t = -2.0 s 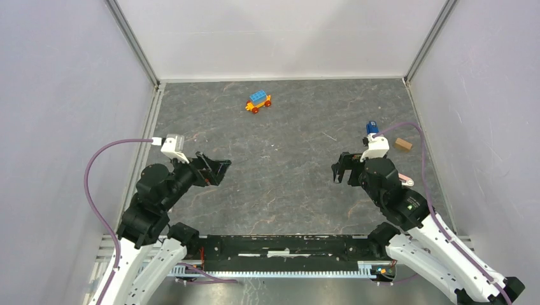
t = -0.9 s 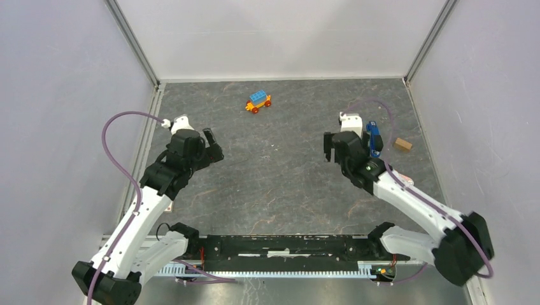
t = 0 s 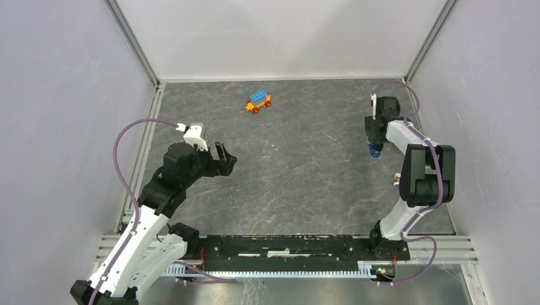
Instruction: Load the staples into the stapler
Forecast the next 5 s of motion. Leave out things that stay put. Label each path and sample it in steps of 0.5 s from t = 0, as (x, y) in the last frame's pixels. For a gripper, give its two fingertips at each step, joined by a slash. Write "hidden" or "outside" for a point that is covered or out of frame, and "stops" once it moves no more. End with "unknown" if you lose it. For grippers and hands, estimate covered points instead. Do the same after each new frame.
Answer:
blue stapler: (374, 139) (365, 139) (315, 152) (282, 161) (276, 162) (272, 166) (269, 163) (267, 165) (268, 161) (270, 156) (271, 151)
robot's left gripper: (213, 157)/(235, 158) (214, 159)/(235, 160) (227, 160)/(243, 160) (251, 166)/(257, 160) (267, 169)/(271, 166) (270, 173)/(273, 171) (272, 166)/(272, 166) (270, 169)/(270, 169) (269, 169)/(269, 169) (268, 168)/(268, 168) (263, 159)/(263, 159)
robot's right gripper: (373, 142)/(388, 141) (372, 145)/(378, 144) (314, 152)/(320, 150) (288, 166)/(293, 164) (283, 166)/(288, 165) (278, 172)/(283, 171) (275, 170)/(280, 168) (275, 176)/(282, 172) (272, 177)/(282, 172) (279, 175)/(283, 173) (293, 158)/(298, 155)

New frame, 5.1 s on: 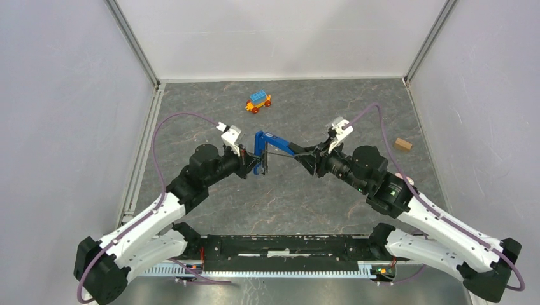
blue stapler: (272, 149) (273, 151) (270, 151) (266, 152) (268, 153) (268, 161) (270, 158) (271, 152) (270, 151) (267, 148) (262, 145)
robot's left gripper: (260, 157)/(260, 157) (256, 155)/(256, 155) (251, 158)/(251, 158) (257, 165)/(257, 165) (260, 166)/(260, 166) (265, 177)/(265, 177) (268, 181)/(268, 181) (270, 174)/(270, 174) (269, 173)/(269, 173) (273, 180)/(273, 180) (273, 182)/(273, 182)
robot's right gripper: (297, 152)/(302, 148) (303, 150)/(308, 144) (293, 142)/(297, 136) (278, 131)/(292, 116) (279, 139)/(293, 123) (267, 126)/(281, 111) (256, 115)/(272, 101) (257, 112)/(273, 100) (260, 111)/(277, 98) (251, 110)/(266, 95) (253, 112)/(268, 98)

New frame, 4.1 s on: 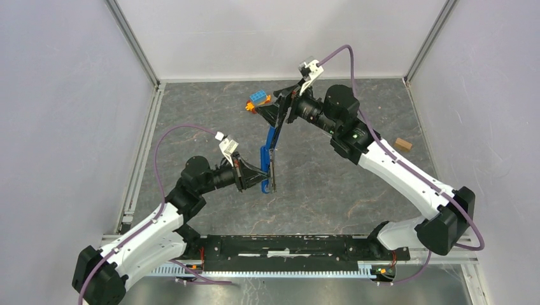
blue stapler: (271, 150) (266, 147) (260, 144) (255, 141) (254, 142) (252, 142) (257, 141) (301, 139) (332, 149) (338, 154) (338, 155)
robot's left gripper: (270, 174)/(270, 174) (273, 181)/(273, 181) (272, 181)/(272, 181) (262, 168)/(262, 168) (260, 168)/(260, 168) (260, 169)/(260, 169) (255, 165)/(262, 168) (243, 160)/(259, 170) (235, 163)/(253, 173) stops
robot's right gripper: (257, 107)/(274, 93) (250, 112)/(264, 97) (257, 111)/(273, 97) (274, 139)/(287, 130) (256, 151)/(267, 142) (253, 149)/(258, 146) (256, 147)/(260, 145) (303, 138)/(307, 137) (333, 150)/(337, 149) (337, 154)/(341, 153) (337, 151)/(349, 151)

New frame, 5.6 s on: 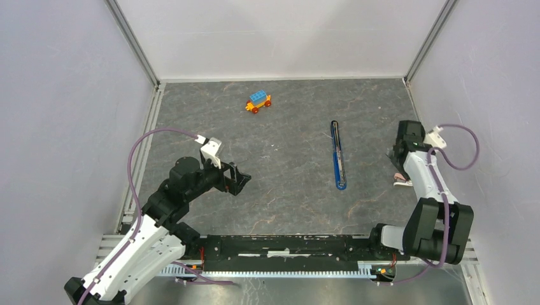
small pink and white stapler: (403, 179) (403, 179) (403, 180) (401, 182) (381, 169) (338, 161) (299, 171) (280, 175) (278, 176) (278, 177) (278, 181)
robot's left gripper: (230, 166)/(249, 175) (225, 164)/(245, 174) (224, 164)/(244, 173) (224, 164)/(244, 173) (237, 170)/(253, 174) (251, 169)/(263, 169) (266, 161)/(275, 159) (273, 164)/(279, 162) (276, 167)/(278, 166) (276, 169)/(278, 169) (276, 175)/(277, 177)
robot's right gripper: (395, 160)/(407, 175) (402, 173)/(413, 192) (400, 175)/(410, 192) (401, 179)/(406, 188) (386, 161)/(392, 167) (319, 155)/(326, 155) (282, 170)/(288, 166) (272, 172)/(279, 167) (270, 172)/(278, 167) (273, 175)/(284, 162) (285, 187)/(288, 175)

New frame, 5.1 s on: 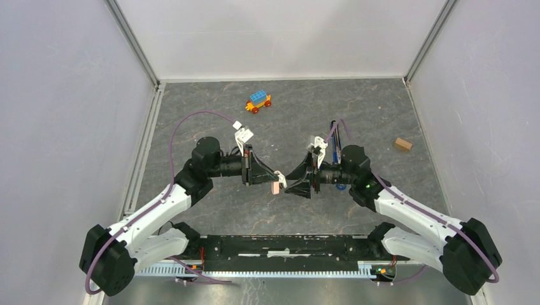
small pink and white stapler: (278, 183) (280, 183) (278, 180) (277, 176) (275, 172) (271, 164) (270, 163) (269, 163) (270, 168) (272, 178) (272, 180)
robot's left gripper: (277, 176)/(278, 177) (279, 176)/(279, 178) (276, 174)/(279, 181) (276, 174)/(279, 181) (275, 177)/(276, 178) (270, 166)/(272, 167) (269, 166)/(271, 167) (269, 166)/(271, 167) (269, 176)/(271, 177) (270, 186)/(271, 186) (269, 188)/(271, 189)
robot's right gripper: (284, 190)/(286, 178) (282, 193)/(281, 183) (280, 190)/(280, 185) (278, 184)/(278, 180) (278, 180)/(281, 172) (275, 181)/(281, 170) (271, 177)/(277, 169) (272, 168)/(276, 163) (281, 163)/(284, 160) (285, 164)/(287, 161) (290, 163)/(295, 158)

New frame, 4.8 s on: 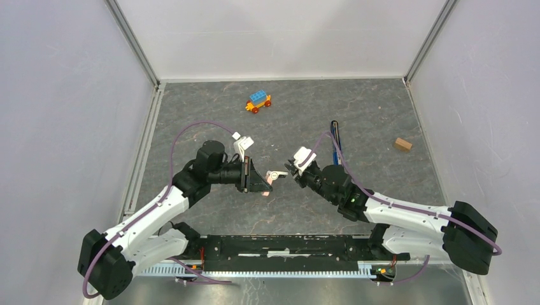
small pink and white stapler: (272, 180) (271, 180) (271, 180) (271, 180) (274, 181) (276, 169) (277, 164) stops
robot's left gripper: (270, 188)/(271, 188) (269, 187)/(270, 188) (268, 188)/(270, 189) (269, 187)/(271, 187) (258, 169)/(266, 173) (248, 162)/(262, 169) (255, 156)/(268, 159) (260, 153)/(271, 154) (263, 150)/(273, 151) (260, 151)/(274, 152) (270, 151)/(273, 151)
robot's right gripper: (285, 163)/(288, 160) (287, 171)/(294, 158) (277, 182)/(283, 165) (277, 179)/(279, 174) (282, 184)/(284, 179) (280, 176)/(284, 174) (278, 172)/(281, 171) stops

